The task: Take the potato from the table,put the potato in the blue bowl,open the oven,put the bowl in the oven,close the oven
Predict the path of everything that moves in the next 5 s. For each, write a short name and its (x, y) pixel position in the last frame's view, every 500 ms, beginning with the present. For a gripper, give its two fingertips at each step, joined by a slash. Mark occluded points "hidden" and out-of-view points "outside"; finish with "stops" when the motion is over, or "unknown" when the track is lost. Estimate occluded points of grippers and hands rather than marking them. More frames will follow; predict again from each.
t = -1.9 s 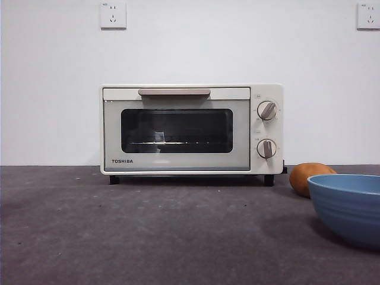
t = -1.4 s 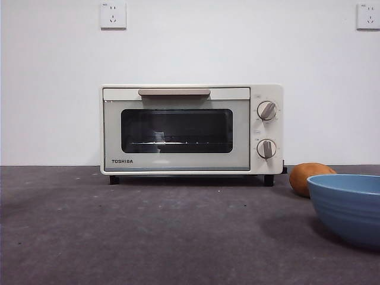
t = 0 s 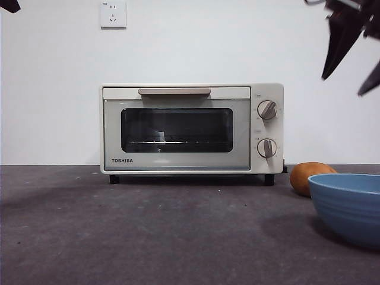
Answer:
orange-brown potato: (314, 180) (314, 180) (314, 180) (314, 180) (323, 163) (349, 101) (367, 128) (364, 169) (362, 185) (367, 198) (367, 198)
left gripper: (14, 12)/(20, 8) (14, 15)/(20, 11) (15, 18)/(21, 14) (16, 19)/(22, 15) (16, 19)/(22, 15) (16, 20)/(22, 16) (14, 21)/(20, 17) (11, 22)/(17, 18) (9, 23)/(15, 20) (35, 25)/(40, 22) (108, 41)/(112, 38)
right gripper: (324, 79)/(359, 95) (293, 138)/(341, 148) (285, 167)/(334, 170) (290, 176)/(333, 176) (302, 160)/(340, 158) (328, 98)/(367, 96) (344, 125)/(379, 122) (340, 168)/(379, 164) (331, 177)/(379, 173) (337, 113)/(379, 112) outside

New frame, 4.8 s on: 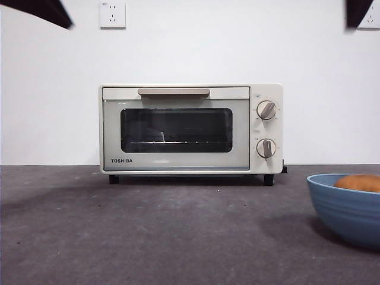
oven door with glass window: (176, 129) (176, 129) (176, 129) (176, 129) (175, 130) (173, 139) (172, 147) (171, 169) (171, 174) stops
left gripper: (68, 28)/(72, 24) (144, 59)/(147, 56) (155, 88)/(158, 86) (156, 89)/(160, 88) (163, 98)/(167, 96) (160, 124)/(165, 122) (145, 154)/(149, 152) (145, 163)/(149, 161) (143, 119)/(148, 118) outside outside

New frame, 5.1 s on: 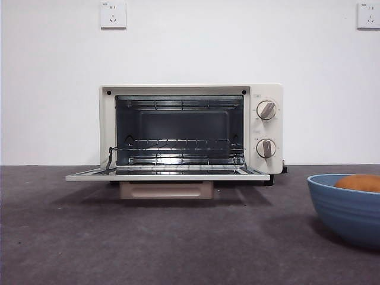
orange-brown potato: (367, 198) (367, 198) (367, 197) (373, 187) (376, 197) (366, 196) hidden hidden hidden (195, 119) hidden
blue bowl: (368, 210) (368, 210) (368, 210) (372, 209) (379, 208) (368, 202) (270, 89) (207, 97) (199, 113) (195, 121) (193, 128)
right gripper: outside outside (379, 148)/(379, 151) outside outside outside (305, 92)/(308, 98) (235, 101)/(238, 105) (223, 117)/(226, 120) (217, 125)/(221, 128) (210, 126)/(221, 133)

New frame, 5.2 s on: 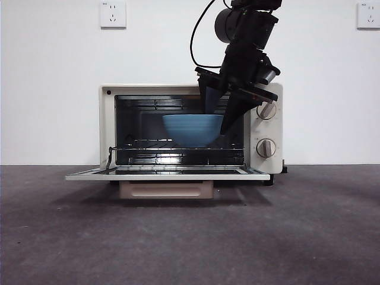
blue bowl: (193, 130) (184, 129) (183, 129) (183, 129) (183, 129) (183, 129) (183, 129) (183, 129) (183, 129) (184, 128) (185, 124)
oven door with glass window: (171, 175) (171, 175) (171, 175) (171, 175) (171, 175) (171, 175) (171, 175) (171, 175) (171, 175) (172, 173) (173, 156)
left gripper: outside outside outside outside outside (65, 62)/(69, 59) (49, 123)/(54, 120) (46, 185)/(52, 181) (60, 195)/(64, 192) (69, 193)/(72, 190) (80, 166)/(83, 163)
right gripper: (207, 125)/(222, 134) (205, 101)/(221, 108) (211, 82)/(230, 90) (210, 69)/(229, 78) outside outside outside outside outside outside outside

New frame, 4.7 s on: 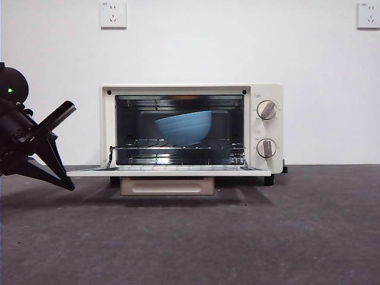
oven door with glass window: (172, 172) (174, 146) (175, 131) stops
left gripper: (71, 191)/(74, 187) (86, 151)/(88, 148) (100, 114)/(103, 112) (107, 100)/(109, 98) (105, 71)/(107, 69) outside outside outside outside outside outside

